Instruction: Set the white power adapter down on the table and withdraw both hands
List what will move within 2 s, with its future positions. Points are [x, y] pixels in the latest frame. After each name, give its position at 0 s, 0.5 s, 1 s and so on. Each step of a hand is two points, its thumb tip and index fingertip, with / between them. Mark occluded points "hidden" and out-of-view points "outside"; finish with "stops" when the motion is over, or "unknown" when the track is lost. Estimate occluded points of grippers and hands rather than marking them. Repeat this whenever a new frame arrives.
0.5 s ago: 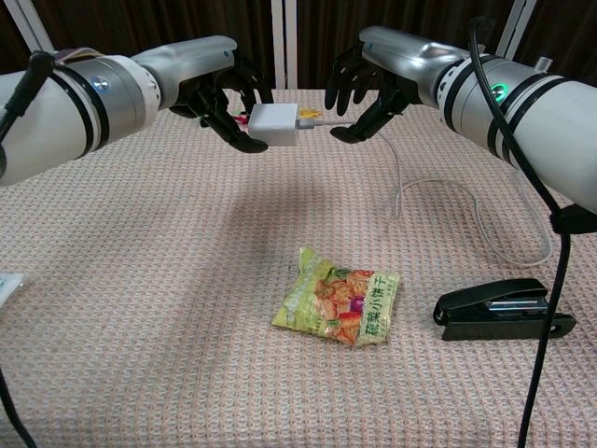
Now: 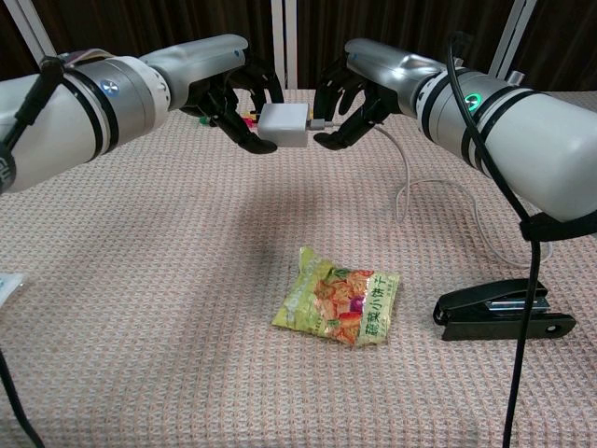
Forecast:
white power adapter: [283, 125] [282, 124] [270, 124] [224, 165] [211, 181]
left robot hand: [275, 147]/[279, 104] [275, 147]/[279, 104] [262, 147]/[267, 103] [216, 185]/[223, 145] [143, 158]/[148, 102]
right robot hand: [315, 137]/[318, 119] [309, 131]/[314, 117] [324, 133]/[331, 120] [353, 143]/[350, 127] [419, 124]/[416, 75]

